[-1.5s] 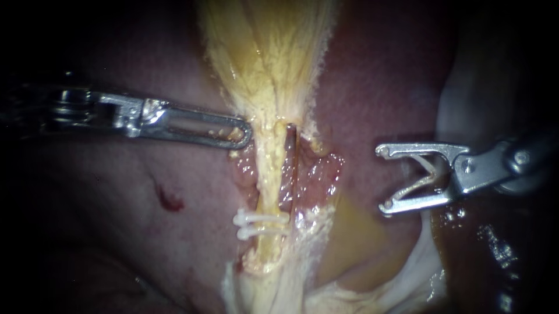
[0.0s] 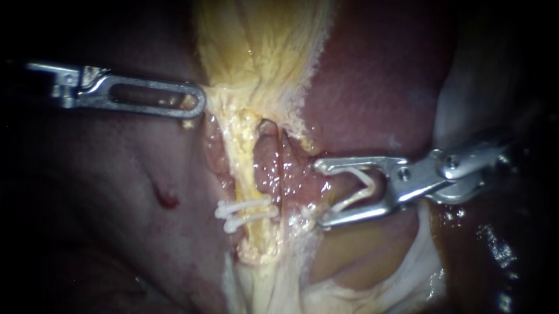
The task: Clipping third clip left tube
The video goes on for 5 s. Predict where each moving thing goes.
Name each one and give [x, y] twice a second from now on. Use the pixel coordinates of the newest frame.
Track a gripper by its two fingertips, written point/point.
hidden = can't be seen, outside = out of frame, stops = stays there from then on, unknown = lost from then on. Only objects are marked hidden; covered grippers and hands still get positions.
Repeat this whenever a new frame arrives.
white surgical clip: [351, 188] [313, 184] [295, 184] [282, 184] [269, 185] [245, 191] [233, 188] [235, 169] [239, 162] [242, 166] [245, 170]
right gripper: [315, 165]/[320, 223] [279, 165]/[279, 217] [262, 166]/[263, 215] [250, 167]/[252, 215] [238, 168]/[242, 215] [210, 179]/[218, 224] [196, 177]/[206, 219] [200, 155]/[205, 193] [206, 147]/[208, 181] [210, 156]/[211, 182] [214, 163]/[215, 182]

